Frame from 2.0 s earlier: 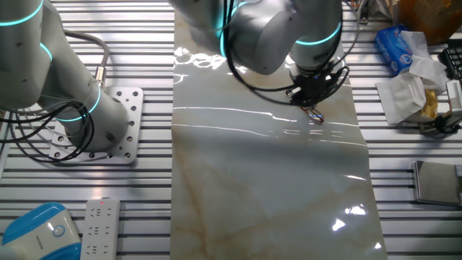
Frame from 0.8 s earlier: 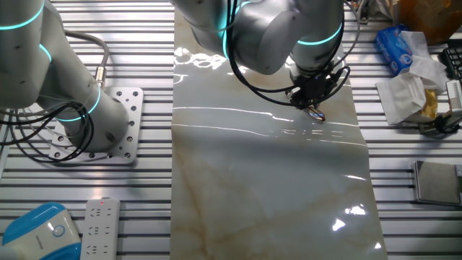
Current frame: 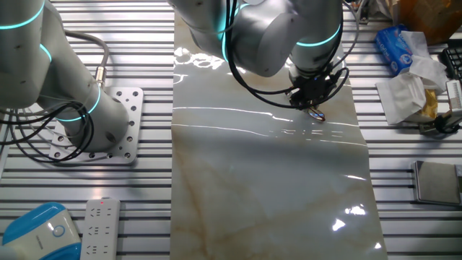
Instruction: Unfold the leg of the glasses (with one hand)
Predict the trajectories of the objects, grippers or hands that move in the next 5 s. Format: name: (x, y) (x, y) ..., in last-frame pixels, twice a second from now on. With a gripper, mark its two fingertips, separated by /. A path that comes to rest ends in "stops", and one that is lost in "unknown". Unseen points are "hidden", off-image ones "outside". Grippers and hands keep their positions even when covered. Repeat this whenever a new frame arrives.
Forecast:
gripper: (307, 111)/(313, 109) (310, 110)/(310, 110) (306, 111)/(310, 110) (307, 113)/(311, 111) (306, 112)/(310, 111) (306, 113)/(310, 111) (306, 113)/(310, 111) (307, 114)/(311, 113) (306, 112)/(307, 112) (305, 112)/(305, 112) (303, 115)/(303, 115)

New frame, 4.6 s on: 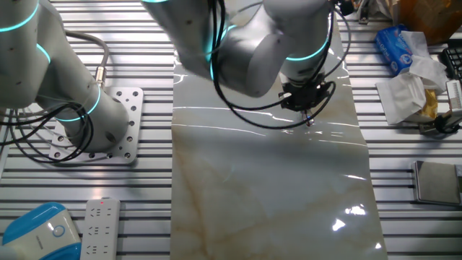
red-framed glasses: (305, 111) (302, 112) (300, 113) (310, 117) (317, 122) (315, 122) (304, 115) (296, 112) (298, 114) stops
gripper: (304, 112)/(305, 112) (303, 115)/(304, 115) (300, 114)/(301, 114) (314, 120)/(314, 120) (318, 126)/(319, 125) (314, 123)/(315, 123) (293, 109)/(294, 109) (297, 117)/(297, 117) (298, 115)/(298, 115) stops

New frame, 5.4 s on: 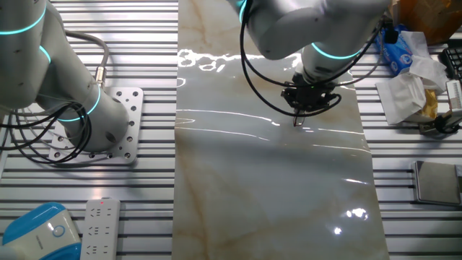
red-framed glasses: (300, 112) (301, 111) (301, 111) (300, 110) (299, 109) (298, 107) (297, 106) (296, 105) (295, 104) (294, 104) (291, 106)
gripper: (298, 113)/(299, 113) (298, 112)/(299, 112) (298, 112)/(298, 112) (298, 111)/(298, 111) (297, 109)/(297, 109) (296, 107)/(296, 107) (295, 105)/(295, 105) (294, 103)/(294, 103) (293, 101)/(293, 102) (293, 102)/(294, 102) (290, 105)/(290, 105)

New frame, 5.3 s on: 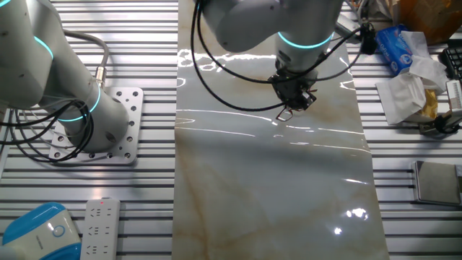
gripper: (287, 108)/(288, 108) (285, 110)/(285, 111) (284, 110)/(285, 111) (285, 110)/(285, 110) (283, 109)/(287, 112) (281, 108)/(291, 116) (287, 110)/(292, 114) (293, 107)/(298, 112) (297, 106)/(302, 110) (300, 105)/(305, 109) (303, 105)/(306, 107)

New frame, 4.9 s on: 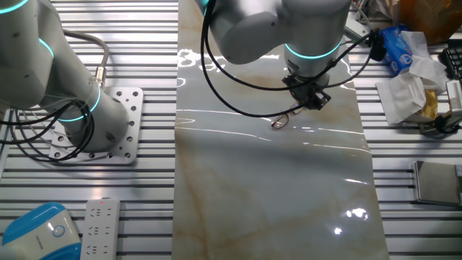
red-framed glasses: (287, 115) (287, 114) (284, 112) (280, 110) (278, 109) (276, 110) (274, 111) (273, 111) (272, 110) (270, 111) (266, 113)
gripper: (301, 104)/(307, 108) (304, 106)/(304, 106) (302, 104)/(303, 104) (299, 101)/(300, 102) (296, 99)/(297, 100) (296, 100)/(296, 100) (294, 101)/(295, 101) (294, 101)/(294, 102) (294, 101)/(294, 102) (292, 102)/(293, 102) (290, 103)/(290, 103)

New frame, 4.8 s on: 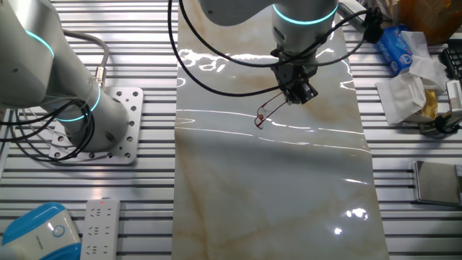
red-framed glasses: (267, 112) (263, 113) (265, 113) (264, 109) (269, 106) (274, 103) (277, 101) (278, 103) (279, 108) (281, 119) (281, 119)
gripper: (290, 102)/(290, 103) (286, 103)/(286, 104) (289, 102)/(289, 102) (294, 95)/(294, 95) (298, 91)/(298, 91) (300, 90)/(300, 90) (304, 87)/(305, 88) (302, 91)/(302, 92) (301, 92)/(302, 93) (294, 91)/(303, 99) (294, 84)/(311, 98)

